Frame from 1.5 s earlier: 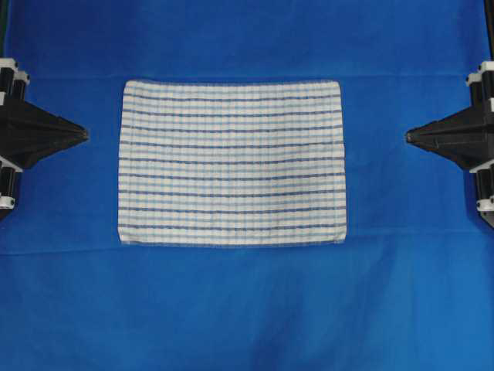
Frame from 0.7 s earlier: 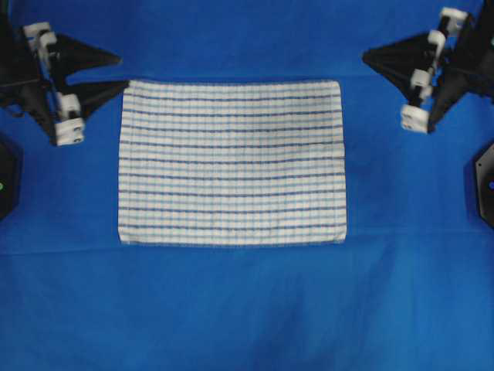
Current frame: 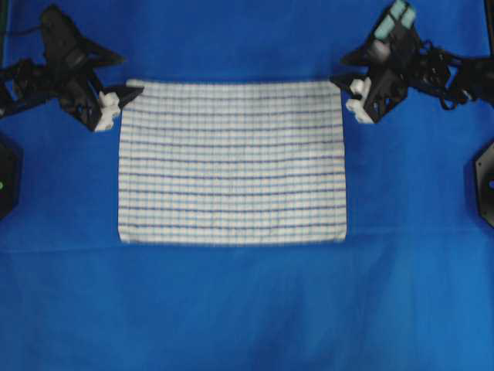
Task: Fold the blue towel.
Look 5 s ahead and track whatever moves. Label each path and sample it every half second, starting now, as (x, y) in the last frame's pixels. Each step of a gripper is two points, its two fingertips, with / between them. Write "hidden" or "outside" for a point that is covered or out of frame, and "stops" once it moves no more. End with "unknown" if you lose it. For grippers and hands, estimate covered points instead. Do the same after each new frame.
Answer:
blue and white striped towel: (232, 164) (232, 164) (232, 163) (232, 163) (232, 170) (232, 190) (232, 197) (232, 201) stops
robot's left gripper: (124, 59)/(145, 93) (123, 69)/(142, 98) (131, 87)/(133, 90) (147, 81)/(149, 84) (143, 109)/(145, 113) (136, 175)/(136, 179) (130, 207)/(129, 211) (130, 213)/(130, 217) (131, 196)/(128, 236) (126, 149)/(129, 187) (130, 145)/(135, 182)
robot's right gripper: (328, 88)/(347, 56) (321, 92)/(337, 66) (327, 87)/(334, 75) (328, 84)/(336, 71) (326, 109)/(333, 96) (337, 174)/(341, 159) (343, 213)/(344, 197) (344, 220)/(345, 204) (335, 236)/(339, 191) (332, 191)/(341, 149) (333, 180)/(345, 140)

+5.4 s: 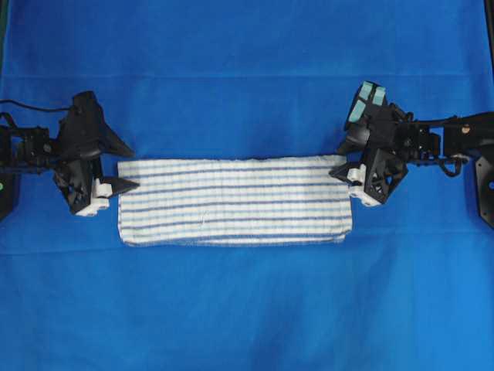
blue and white striped towel: (234, 202) (234, 202) (235, 199) (240, 181) (248, 154) (255, 143) (267, 127) (287, 123) (308, 125) (296, 132) (271, 138)
robot's left gripper: (133, 153)/(139, 187) (131, 159)/(134, 179) (131, 167)/(132, 172) (137, 156)/(138, 161) (130, 147)/(131, 152) (161, 182)/(161, 188) (240, 217)/(240, 223) (301, 234)/(300, 240) (334, 240)/(333, 246) (291, 235)/(291, 241) (257, 232)/(257, 237)
robot's right gripper: (331, 183)/(344, 145) (331, 180)/(342, 147) (336, 169)/(341, 155) (345, 154)/(350, 139) (360, 141)/(365, 125) (339, 102)/(345, 86) (302, 44)/(309, 29) (282, 14)/outside (301, 18)/(310, 3) (277, 28)/(285, 13) (258, 28)/(264, 13)

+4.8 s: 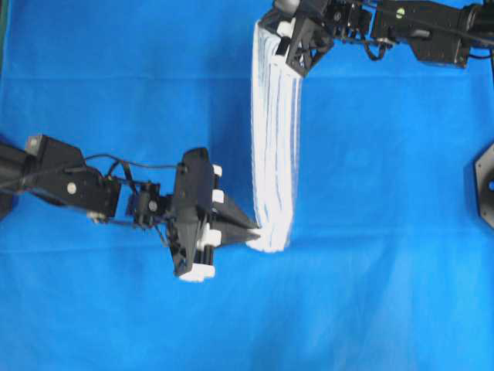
blue and white striped towel: (275, 138) (262, 140) (252, 141) (252, 141) (252, 141) (252, 141) (252, 141) (252, 141) (252, 141) (252, 133) (251, 141)
robot's left gripper: (261, 232)/(261, 237) (257, 227)/(257, 241) (228, 206)/(226, 248) (195, 117)/(201, 158) (189, 76)/(199, 116) (210, 38)/(226, 71) (220, 24)/(239, 52) (226, 30)/(242, 54) (233, 42)/(236, 46) (232, 22)/(234, 26) (221, 43)/(223, 47)
robot's right gripper: (259, 29)/(266, 14) (256, 31)/(265, 10) (264, 43)/outside (309, 102)/(321, 54) (326, 137)/(335, 88) (307, 64)/(327, 25) (290, 61)/(310, 28) (290, 62)/(309, 33) (295, 53)/(302, 43) (293, 39)/(299, 28) (293, 55)/(299, 43)

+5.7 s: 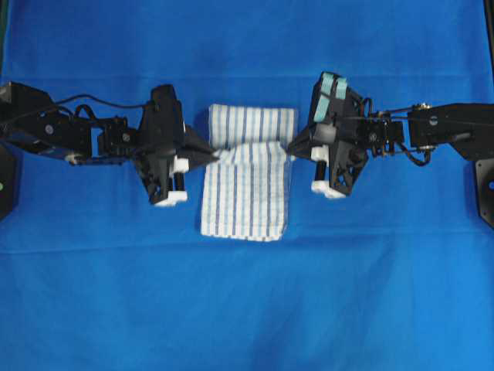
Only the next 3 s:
blue and white striped towel: (249, 172) (248, 179) (248, 185) stops
robot's left gripper: (219, 154)/(220, 159) (209, 197)/(209, 202) (210, 210)/(210, 216) (212, 193)/(209, 228) (179, 173)/(175, 212) (111, 144)/(106, 185) (82, 142)/(77, 183)
robot's right gripper: (289, 160)/(291, 146) (290, 206)/(291, 191) (290, 215)/(291, 200) (282, 232)/(284, 186) (304, 213)/(306, 162) (383, 192)/(381, 135) (413, 186)/(412, 134)

